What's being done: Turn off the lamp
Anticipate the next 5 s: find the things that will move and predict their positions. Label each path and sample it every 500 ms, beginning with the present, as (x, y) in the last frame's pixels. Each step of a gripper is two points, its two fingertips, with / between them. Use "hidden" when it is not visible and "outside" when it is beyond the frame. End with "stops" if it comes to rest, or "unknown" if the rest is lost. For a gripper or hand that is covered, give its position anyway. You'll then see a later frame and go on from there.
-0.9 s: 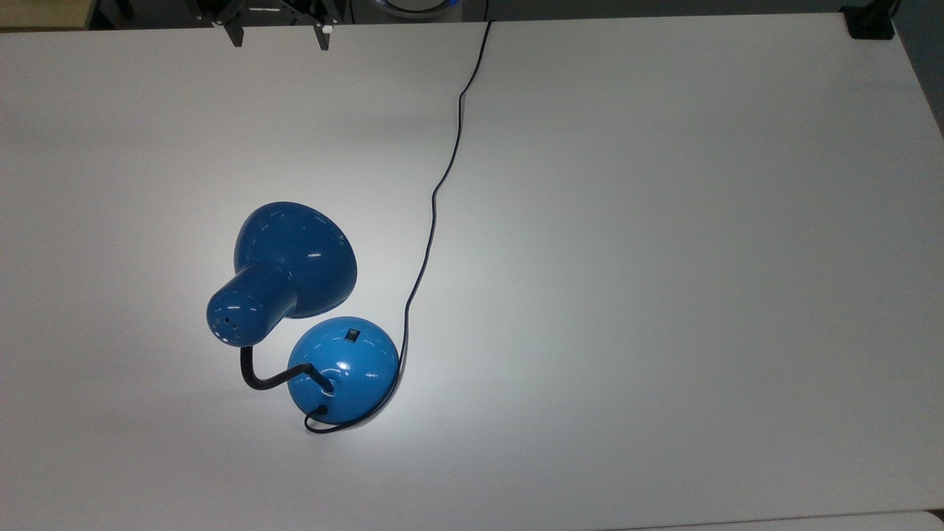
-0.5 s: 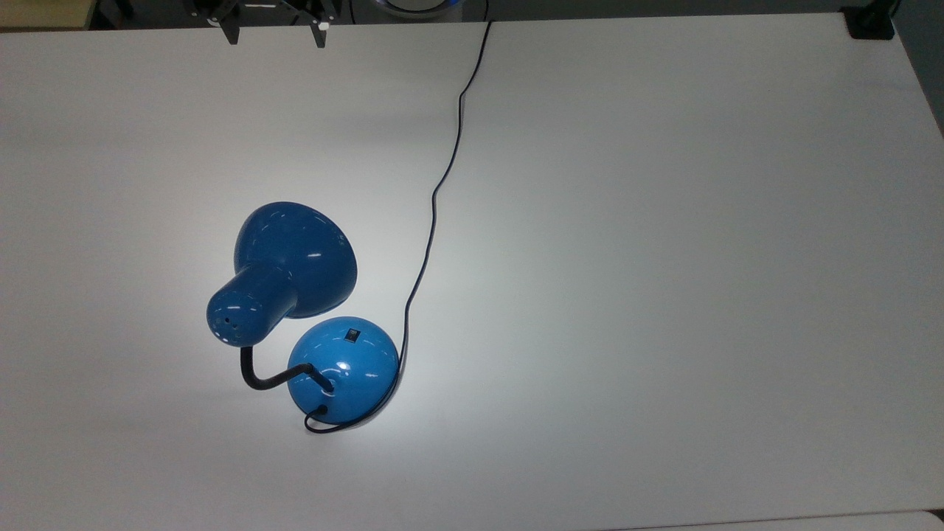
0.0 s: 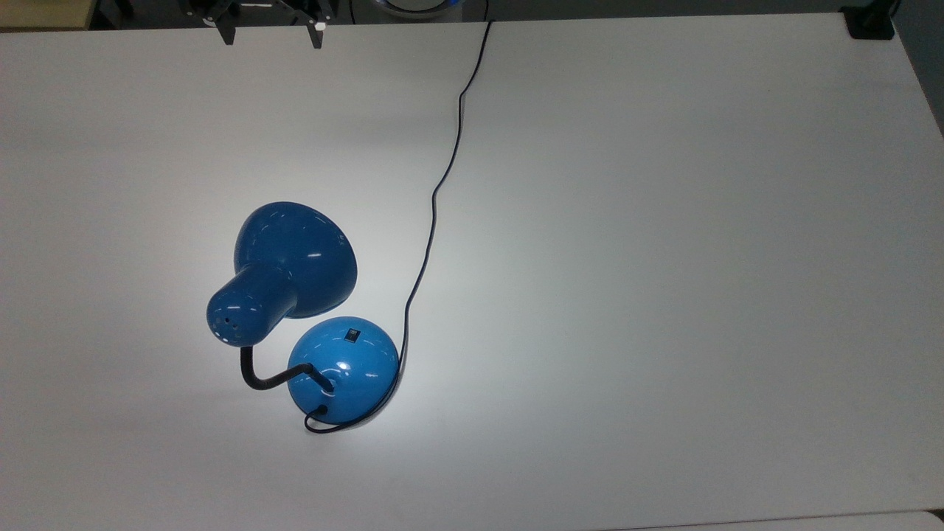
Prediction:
black robot gripper: (229, 43)/(317, 47) (189, 99)/(277, 107) (210, 166)/(269, 171) (247, 201)/(264, 202) (276, 255)/(282, 255) (298, 289)/(304, 289) (323, 312)/(329, 312) (331, 318)/(337, 318) (333, 314)/(339, 314) (322, 307)/(328, 307) (335, 319)/(341, 319)

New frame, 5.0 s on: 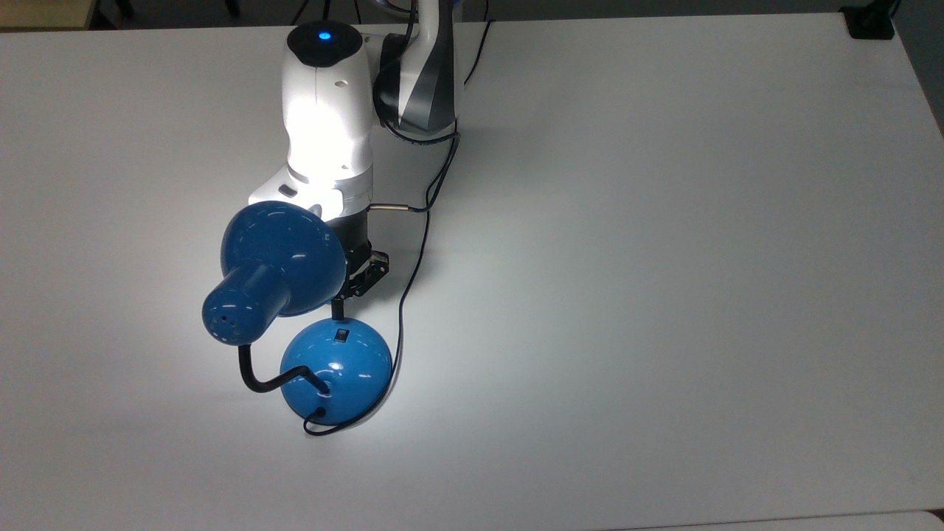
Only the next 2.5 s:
black robot gripper: (335, 319)/(341, 319) (339, 331)/(345, 331) (344, 335)/(349, 335) (344, 330)/(351, 330) (341, 232)/(352, 233) (313, 115)/(375, 122)

